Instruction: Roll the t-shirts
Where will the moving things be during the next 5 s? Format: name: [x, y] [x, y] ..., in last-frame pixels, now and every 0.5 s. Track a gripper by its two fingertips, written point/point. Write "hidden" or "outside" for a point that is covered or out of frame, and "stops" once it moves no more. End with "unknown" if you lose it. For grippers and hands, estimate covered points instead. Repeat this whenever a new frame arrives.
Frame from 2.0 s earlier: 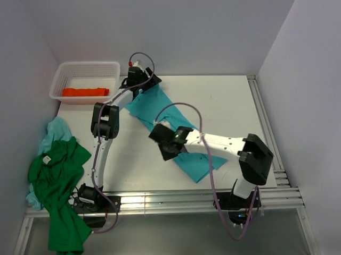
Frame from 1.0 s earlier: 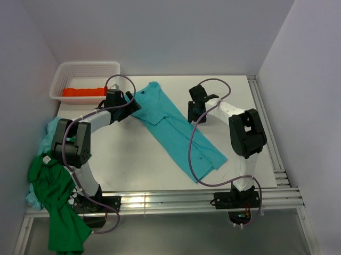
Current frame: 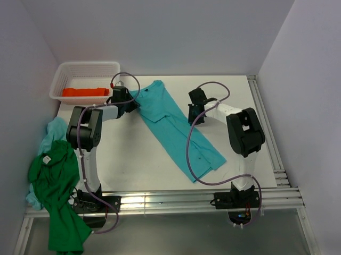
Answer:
teal t-shirt: [174, 130] [176, 133] [173, 131] [173, 131] [174, 132] [174, 132] [174, 132] [173, 132] [171, 135] [170, 138] [170, 138]
robot's left gripper: [138, 106]/[139, 105] [149, 99]/[151, 99] [157, 95]/[158, 94] [148, 100]/[157, 95] [139, 130]/[152, 125] [140, 161]/[153, 158] [150, 171]/[163, 169] [159, 175]/[159, 175] [154, 178]/[154, 178] [150, 183]/[153, 183] [150, 184]/[155, 183]
robot's right gripper: [192, 125]/[192, 125] [188, 139]/[188, 139] [188, 132]/[188, 132] [190, 132]/[192, 132] [194, 145]/[200, 146] [194, 168]/[200, 169] [194, 174]/[199, 175] [195, 175]/[195, 175] [190, 179]/[191, 179] [187, 182]/[191, 182] [190, 186]/[195, 187]

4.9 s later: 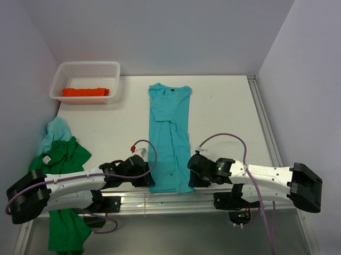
teal t-shirt: [170, 138] [170, 138] [170, 138] [169, 137] [169, 131] [168, 127] [168, 124] stops
robot's left gripper: [150, 183]/[154, 183] [147, 186]/[154, 185] [151, 187]/[151, 187] [149, 183]/[149, 183] [149, 165]/[149, 165] [147, 151]/[147, 151] [147, 144]/[147, 144] [147, 138]/[147, 138] [143, 137]/[150, 134] [136, 139]/[148, 135] [137, 154]/[149, 150]
robot's right gripper: [189, 185]/[194, 186] [189, 189]/[193, 189] [192, 189]/[192, 189] [187, 180]/[187, 180] [189, 165]/[189, 165] [189, 152]/[189, 152] [186, 143]/[186, 143] [185, 134]/[185, 134] [184, 132]/[189, 132] [189, 139]/[196, 140] [182, 150]/[191, 151]

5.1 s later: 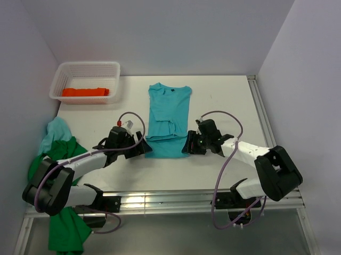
robot's left gripper: [140, 153]/[151, 149] [141, 156]/[152, 153] [139, 154]/[148, 152] [140, 154]/[149, 152] [142, 155]/[151, 154] [143, 155]/[151, 154] [146, 154]/[151, 154] [148, 155]/[148, 155] [147, 153]/[147, 153] [147, 158]/[147, 158] [146, 157]/[146, 157]

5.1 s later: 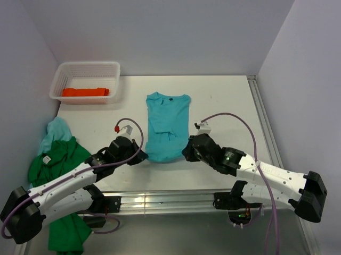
teal t-shirt: [167, 128] [168, 124] [168, 122] [168, 121] stops
robot's left gripper: [147, 155]/[147, 155] [144, 145]/[144, 145] [147, 136]/[147, 136] [149, 130]/[149, 130] [149, 123]/[149, 123] [148, 119]/[151, 118] [139, 118]/[150, 113] [134, 138]/[145, 135] [136, 140]/[147, 137] [142, 137]/[150, 135] [147, 137]/[152, 136]
robot's right gripper: [183, 152]/[183, 152] [185, 145]/[185, 145] [186, 135]/[186, 135] [186, 128]/[186, 128] [185, 120]/[185, 120] [184, 119]/[185, 119] [187, 118]/[195, 120] [181, 136]/[190, 136] [180, 137]/[188, 137] [181, 139]/[186, 139] [183, 139]/[184, 139]

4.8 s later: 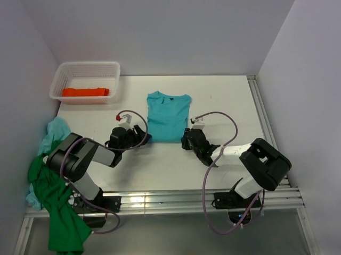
teal t-shirt: [168, 118] [168, 119] [167, 127] [168, 136] [169, 138] [169, 135] [169, 132] [168, 130] [168, 131] stops
robot's left gripper: [144, 137]/[151, 135] [150, 138]/[150, 138] [149, 145]/[149, 145] [149, 157]/[149, 157] [148, 157]/[148, 157] [147, 150]/[147, 150] [149, 140]/[149, 140] [148, 135]/[148, 135] [151, 127]/[151, 127] [150, 125]/[155, 124] [149, 117]/[158, 115]
robot's right gripper: [182, 139]/[185, 139] [184, 140]/[184, 140] [186, 145]/[186, 145] [187, 160]/[187, 160] [188, 158]/[188, 158] [189, 151]/[189, 151] [189, 140]/[189, 140] [187, 135]/[187, 135] [184, 140]/[184, 140] [180, 150]/[184, 150] [176, 143]/[185, 141]

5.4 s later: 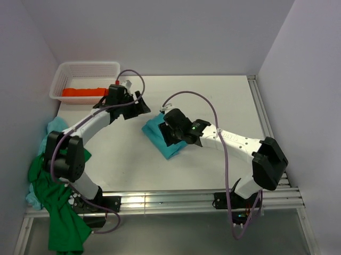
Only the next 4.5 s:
teal t-shirt: [169, 132] [169, 132] [169, 132] [170, 132] [172, 132] [174, 133] [176, 134] stops
robot's left gripper: [138, 115]/[149, 110] [132, 133]/[142, 127] [139, 132]/[147, 126] [145, 129]/[149, 126] [150, 127]/[150, 127] [150, 128]/[150, 127] stops
robot's right gripper: [165, 141]/[174, 136] [156, 145]/[165, 139] [153, 145]/[161, 139] [154, 144]/[161, 138] [154, 144]/[161, 138] [153, 145]/[161, 139] [153, 144]/[161, 138] [159, 142]/[166, 135] [158, 144]/[166, 136] [156, 145]/[167, 135]

